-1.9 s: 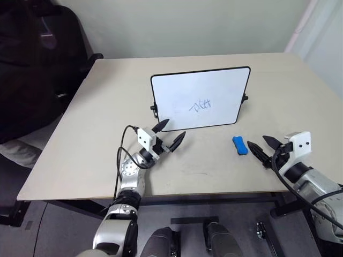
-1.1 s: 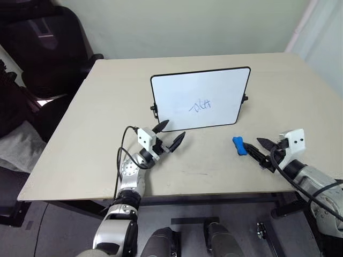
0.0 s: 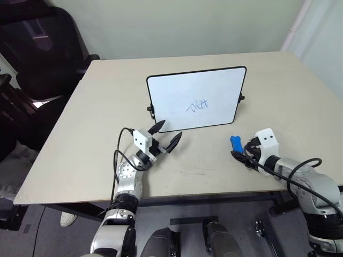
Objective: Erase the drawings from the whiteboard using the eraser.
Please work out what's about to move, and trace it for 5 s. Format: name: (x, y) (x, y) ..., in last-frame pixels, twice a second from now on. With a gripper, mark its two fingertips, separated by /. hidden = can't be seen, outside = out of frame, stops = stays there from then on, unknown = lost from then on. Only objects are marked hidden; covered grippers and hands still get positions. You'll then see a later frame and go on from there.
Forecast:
blue bone-shaped eraser: (237, 145) (237, 143) (238, 143) (238, 143) (238, 142) (235, 143) (220, 127) (206, 101) (203, 104) (201, 106) (201, 108)
right gripper: (231, 152)/(244, 147) (230, 148)/(243, 144) (239, 148)/(251, 143) (234, 147)/(245, 141) (231, 146)/(240, 139) (231, 146)/(238, 141) (216, 130)/(223, 127) (204, 105)/(210, 102) (201, 108)/(207, 103) (199, 110)/(205, 105) (198, 112)/(204, 106)

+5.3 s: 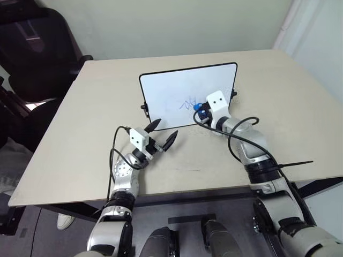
blue bone-shaped eraser: (200, 109) (200, 97) (196, 89) (193, 90) (192, 99) (192, 116) (189, 103) (189, 105) (184, 105) (177, 102) (180, 106)
right gripper: (197, 112)/(203, 107) (197, 101)/(204, 96) (192, 94)/(199, 89) (190, 95)/(198, 92) (190, 103)/(197, 100) (189, 120)/(196, 117) (186, 108)/(193, 105) (186, 110)/(194, 107) (181, 109)/(189, 107) (175, 107)/(182, 104) (177, 110)/(185, 107)

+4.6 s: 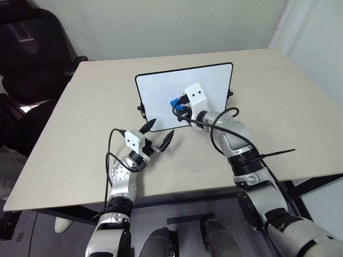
blue bone-shaped eraser: (178, 105) (181, 106) (183, 107) (185, 105) (187, 114) (175, 111) (184, 111) (203, 103) (182, 109) (191, 104) (219, 118)
right gripper: (175, 109)/(183, 107) (178, 110)/(185, 107) (181, 110)/(187, 107) (183, 109)/(189, 105) (184, 117)/(191, 113) (173, 115)/(180, 111) (182, 115)/(189, 111) (201, 107)/(208, 104) (180, 112)/(187, 109) (189, 109)/(196, 105) (217, 123)/(224, 120)

